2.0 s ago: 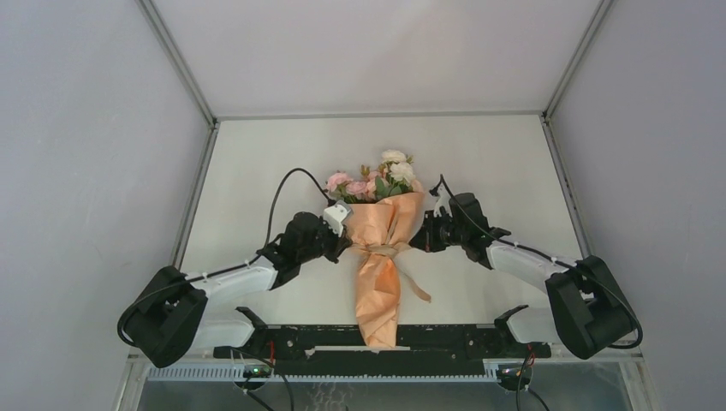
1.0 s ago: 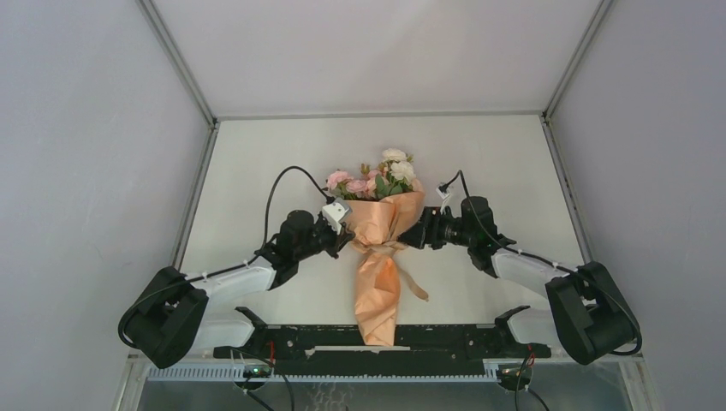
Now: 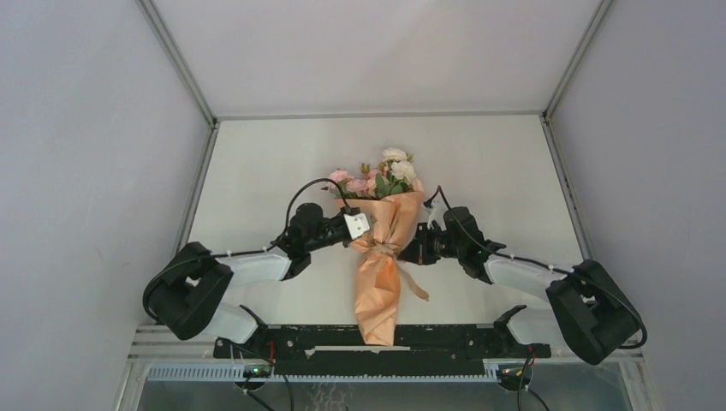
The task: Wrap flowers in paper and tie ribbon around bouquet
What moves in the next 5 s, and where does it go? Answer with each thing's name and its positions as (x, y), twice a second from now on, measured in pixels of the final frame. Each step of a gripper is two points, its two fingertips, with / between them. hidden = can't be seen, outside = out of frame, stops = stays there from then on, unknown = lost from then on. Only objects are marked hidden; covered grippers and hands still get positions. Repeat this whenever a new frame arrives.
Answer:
flower bouquet in peach paper: (379, 234) (389, 225) (391, 226) (391, 215) (394, 213) (401, 225) stops
tan ribbon: (388, 255) (394, 241) (395, 244) (394, 234) (399, 225) (413, 240) stops
robot's left gripper: (375, 220)/(375, 220) (384, 205)/(384, 205) (383, 207)/(383, 207) (390, 208)/(390, 210) (398, 214)/(398, 214) (411, 254)/(411, 254) (409, 230)/(409, 230) (397, 211)/(401, 220) (367, 204)/(386, 228) (388, 251)/(390, 261) (393, 251)/(395, 259)
robot's right gripper: (398, 256)/(398, 256) (407, 270)/(407, 270) (411, 273)/(411, 273) (407, 244)/(407, 244) (409, 223)/(409, 223) (407, 225)/(407, 225) (420, 230)/(431, 229) (429, 228)/(442, 229) stops

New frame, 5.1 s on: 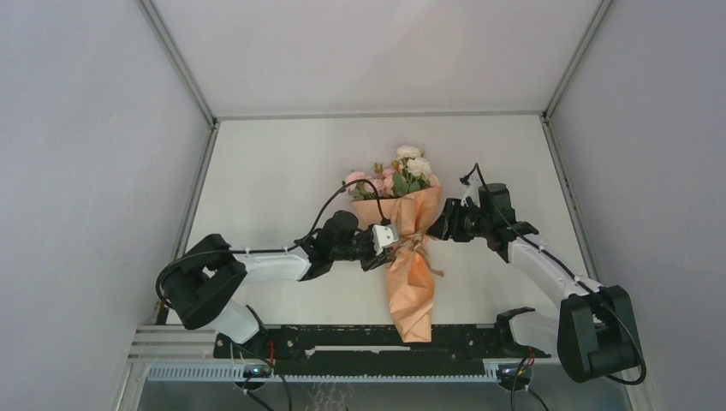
tan ribbon: (411, 245) (412, 244) (411, 245) (409, 246) (408, 247) (407, 248) (405, 249) (404, 250) (400, 250) (395, 251) (392, 251)
robot's left gripper: (393, 250)/(395, 258) (396, 253)/(396, 253) (388, 256)/(388, 256) (373, 267)/(373, 267) (366, 273)/(366, 273) (365, 263)/(365, 271) (369, 210)/(368, 235) (368, 228)/(368, 228) (348, 239)/(348, 239) (338, 246)/(338, 246) (338, 244)/(338, 244)
robot's right gripper: (428, 231)/(439, 232) (427, 231)/(439, 232) (424, 234)/(439, 237) (427, 234)/(442, 241) (419, 231)/(432, 240) (424, 236)/(424, 236) (422, 240)/(422, 240) (423, 243)/(423, 243) (432, 248)/(432, 248) (432, 254)/(432, 254) (436, 252)/(436, 252)

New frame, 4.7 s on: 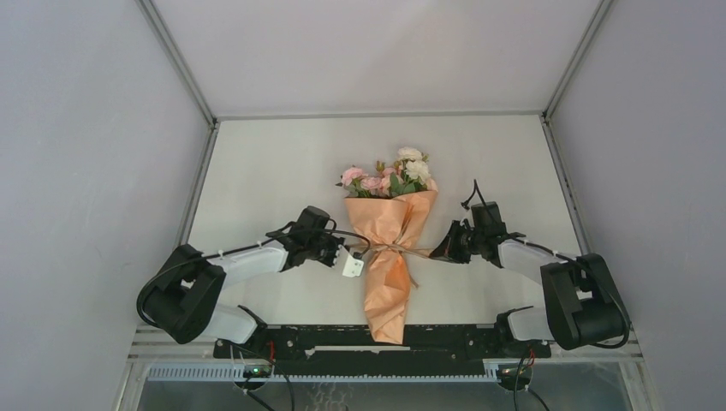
robot's left gripper: (338, 245)/(338, 245) (337, 241)/(337, 241) (342, 225)/(342, 225) (375, 192)/(375, 192) (383, 192)/(383, 192) (383, 194)/(383, 194) (382, 195)/(382, 195) (368, 212)/(368, 212) (370, 261)/(370, 261) (377, 267)/(377, 267) (367, 261)/(367, 261)
robot's right gripper: (433, 255)/(433, 255) (436, 254)/(436, 254) (417, 260)/(417, 260) (404, 286)/(404, 286) (405, 294)/(405, 294) (406, 298)/(406, 298) (406, 299)/(406, 299) (423, 274)/(423, 274) (430, 242)/(430, 242) (431, 217)/(431, 217) (448, 230)/(450, 231)

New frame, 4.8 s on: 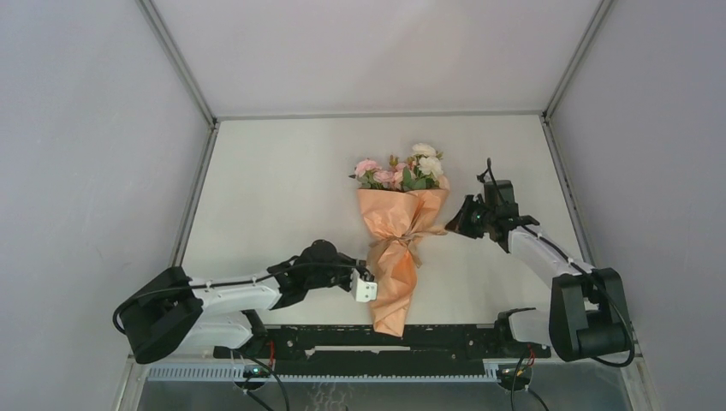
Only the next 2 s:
robot's left gripper: (367, 263)/(367, 263) (355, 239)/(358, 270) (276, 197)/(307, 206) (237, 205)/(267, 197) (228, 212)/(256, 200)
robot's right gripper: (447, 227)/(447, 227) (459, 220)/(484, 231) (490, 215)/(516, 229) (478, 211)/(502, 223) (473, 218)/(496, 229)

